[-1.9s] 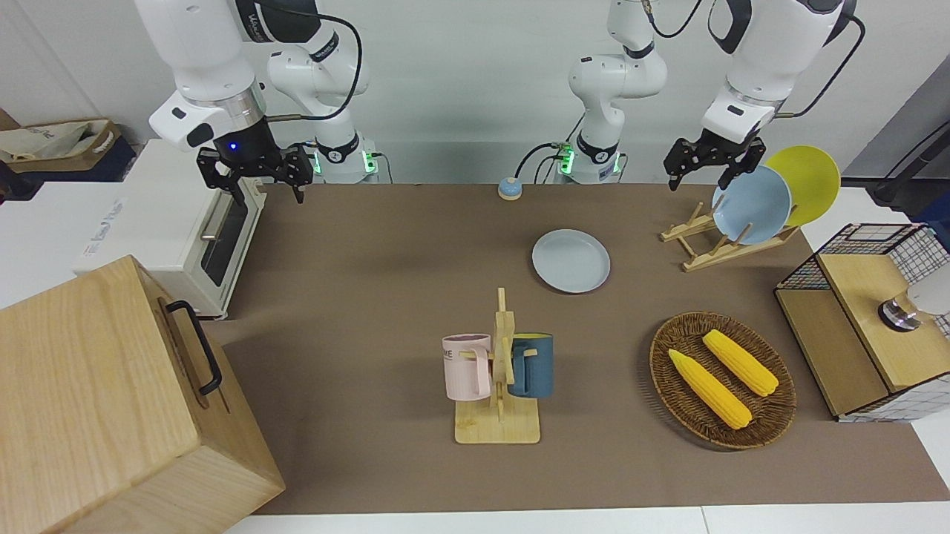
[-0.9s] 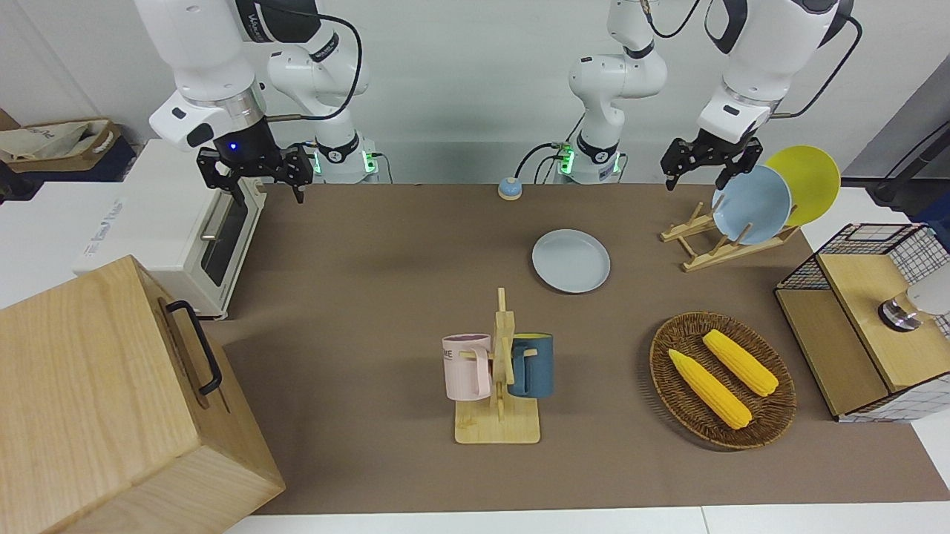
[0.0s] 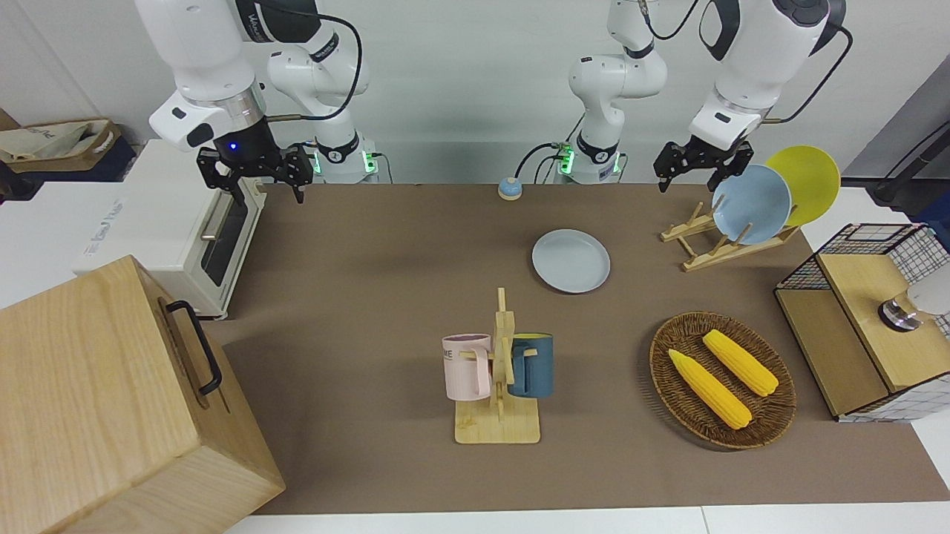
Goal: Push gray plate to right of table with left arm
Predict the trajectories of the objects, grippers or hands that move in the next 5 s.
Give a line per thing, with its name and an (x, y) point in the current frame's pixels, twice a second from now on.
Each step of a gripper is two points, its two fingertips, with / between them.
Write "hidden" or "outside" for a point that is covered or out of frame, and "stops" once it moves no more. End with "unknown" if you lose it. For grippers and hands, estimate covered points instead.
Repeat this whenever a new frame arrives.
gray plate: (572, 261) (572, 261) (572, 261) (572, 261) (572, 261) (572, 261) (572, 261) (572, 261) (572, 261) (572, 261) (549, 262)
right gripper: (662, 191)/(711, 190) (644, 205)/(692, 204) (629, 217)/(674, 216) (617, 227)/(659, 226) (607, 236)/(647, 235) (596, 245)/(635, 244) (590, 253)/(627, 251) (588, 256)/(624, 254) (591, 257)/(618, 256) (599, 259)/(609, 258) (580, 260)/(585, 259)

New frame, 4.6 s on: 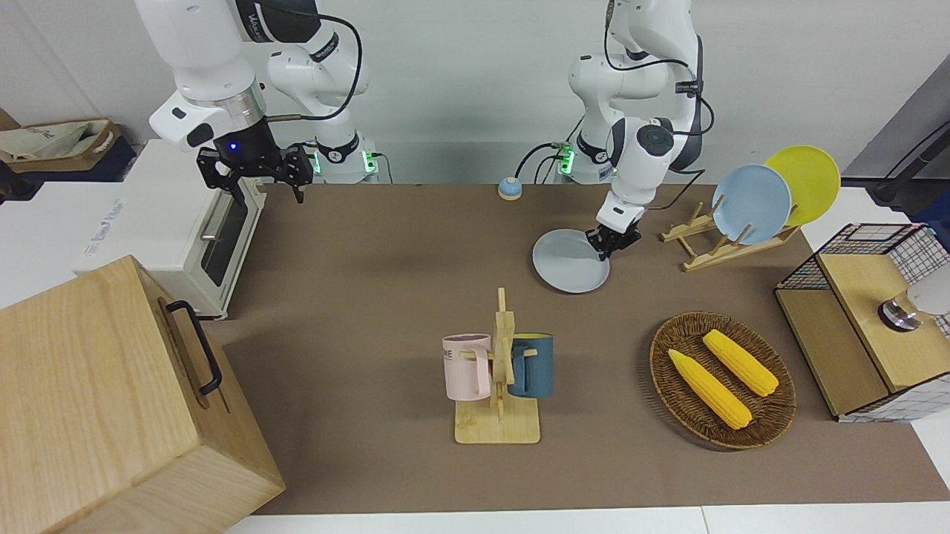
gray plate: (572, 261) (544, 262) (516, 262) (485, 264) (446, 263) (405, 263) (380, 261) (371, 260) stops
right gripper: (601, 260)/(607, 258) (574, 260)/(580, 259) (547, 261)/(552, 260) (517, 263)/(522, 263) (479, 262)/(483, 262) (438, 262)/(443, 261) (414, 261)/(419, 260) (403, 259)/(416, 258) (395, 257)/(426, 258) (401, 258)/(440, 258) (434, 261)/(475, 258)

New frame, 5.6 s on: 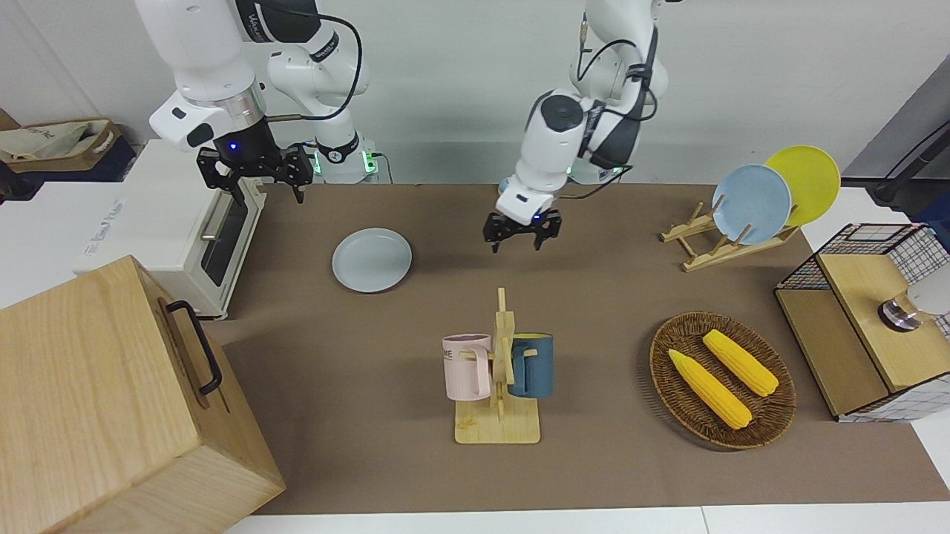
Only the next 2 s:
right gripper: (494, 252)/(537, 249) (559, 237)/(603, 237) (609, 229)/(654, 229) (656, 213)/(705, 213) (683, 196)/(735, 196)

